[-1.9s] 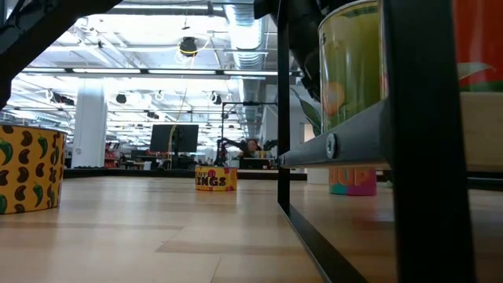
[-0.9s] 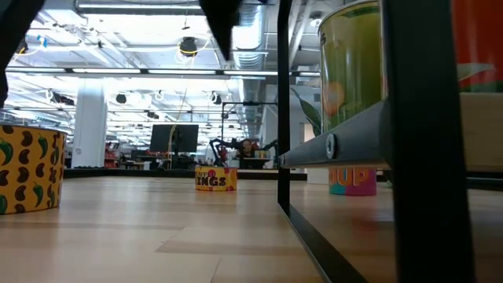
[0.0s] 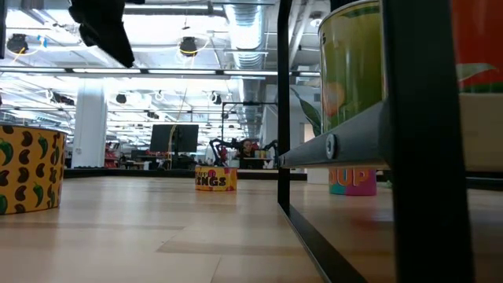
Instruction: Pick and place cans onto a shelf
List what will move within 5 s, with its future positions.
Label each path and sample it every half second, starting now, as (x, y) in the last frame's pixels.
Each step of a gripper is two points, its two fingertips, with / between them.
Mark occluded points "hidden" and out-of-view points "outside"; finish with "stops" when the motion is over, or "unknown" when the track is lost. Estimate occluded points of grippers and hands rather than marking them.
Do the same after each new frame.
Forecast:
pink and teal soup can: (353, 167) (353, 167) (353, 167) (353, 167) (353, 167) (353, 167) (352, 167) (343, 147) (332, 117) hidden hidden
robot's left gripper: (130, 67)/(131, 63) (154, 51)/(153, 48) (151, 43)/(150, 41) (152, 38)/(151, 34) (152, 38)/(152, 34) (153, 41)/(153, 37) (154, 44)/(154, 41) (154, 49)/(154, 46) (154, 50)/(155, 47) (155, 49)/(155, 46) (158, 47)/(158, 43)
robot's right gripper: (334, 49)/(335, 49) (363, 104)/(364, 104) (342, 24)/(343, 27) (349, 64)/(349, 66) (343, 103)/(344, 106) (347, 143)/(351, 147) (346, 150)/(350, 153) (344, 148)/(345, 148) (357, 71)/(357, 71) (494, 27)/(494, 27) outside

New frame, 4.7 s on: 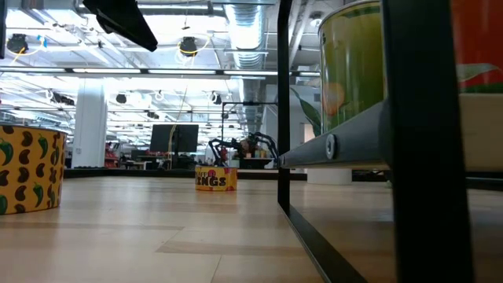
robot's left gripper: (155, 49)/(155, 46) (158, 46)/(159, 42) (159, 46)/(159, 42) (159, 46)/(159, 42) (159, 46)/(159, 42) (159, 46)/(160, 42) (161, 48)/(162, 45) (161, 48)/(162, 45) (161, 48)/(162, 45) (161, 48)/(162, 45) (139, 59)/(135, 50)
robot's right gripper: outside outside outside outside outside outside outside outside outside outside (429, 10)/(433, 14)

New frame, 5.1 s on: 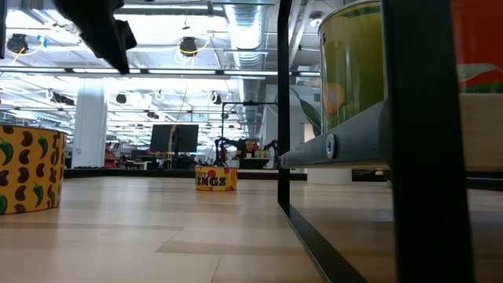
yellow black beans can: (19, 170) (19, 170) (19, 170) (19, 170) (116, 170) (235, 171) (310, 172) stops
short pineapple rings can: (216, 178) (216, 178) (216, 178) (216, 178) (216, 178) (216, 178) (216, 178) (216, 178) (216, 178) (216, 178) (251, 179)
robot's left gripper: (128, 71)/(123, 63) (184, 144)/(184, 143) (97, 87)/(83, 78) outside (78, 192)/(78, 192) (120, 166)/(120, 166) (169, 133)/(169, 133) (147, 133)/(147, 133) (141, 136)/(141, 136) (166, 165)/(166, 165) (216, 163)/(216, 163)
robot's right gripper: (414, 14)/(418, 17) (393, 9)/(397, 13) outside outside outside outside outside outside (364, 8)/(368, 10) (365, 27)/(367, 27) (362, 31)/(364, 31)

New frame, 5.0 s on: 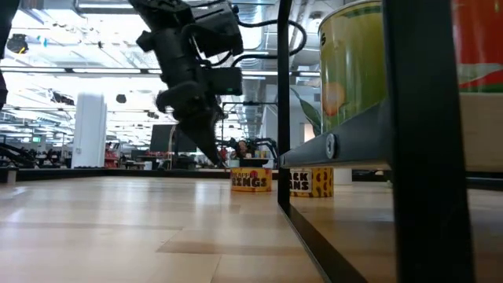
yellow black beans can: (310, 172) (310, 172) (310, 172) (310, 172) (310, 172) (310, 172) (308, 172) (304, 156) (329, 64) hidden hidden
robot's left gripper: (216, 163)/(216, 163) (124, 153)/(124, 153) (120, 129)/(120, 129) (72, 128)/(70, 127) (67, 118)/(62, 117) (66, 117)/(60, 117) (73, 116)/(69, 115) (76, 115)/(72, 115) (85, 112)/(82, 112) (92, 112)/(89, 112) (105, 113)/(104, 113)
robot's right gripper: (362, 31)/(364, 31) (346, 73)/(347, 73) (317, 95)/(321, 98) (306, 111)/(315, 117) (294, 124)/(302, 132) (305, 168)/(312, 170) (305, 171)/(311, 172) (306, 162)/(306, 162) (326, 63)/(326, 63) outside outside

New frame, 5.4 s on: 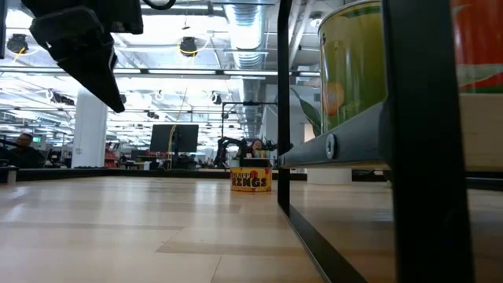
short pineapple rings can: (251, 179) (251, 179) (251, 179) (251, 179) (251, 179) (251, 179) (251, 179) (251, 179) (271, 179) (294, 180) (314, 180)
robot's left gripper: (122, 111)/(121, 111) (126, 115)/(125, 115) (126, 115)/(125, 115) (126, 115)/(125, 115) (127, 114)/(126, 115) (127, 114)/(126, 115) (127, 114)/(126, 115) (179, 96)/(178, 94) (195, 143)/(195, 143) (247, 170)/(248, 171) (227, 141)/(226, 140)

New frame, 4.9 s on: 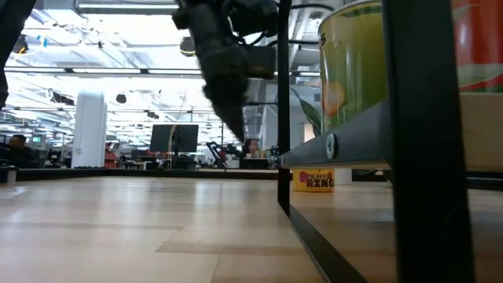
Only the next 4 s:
robot's left gripper: (247, 142)/(247, 141) (164, 134)/(162, 135) (115, 120)/(112, 121) (88, 121)/(88, 121) (85, 130)/(85, 130) (87, 130)/(86, 130) stops
robot's right gripper: outside (339, 8)/(347, 10) (326, 66)/(332, 67) (309, 120)/(316, 122) (304, 153)/(321, 157) (302, 179)/(319, 181) (302, 161)/(317, 164) (314, 166)/(328, 167) (325, 180)/(338, 181)

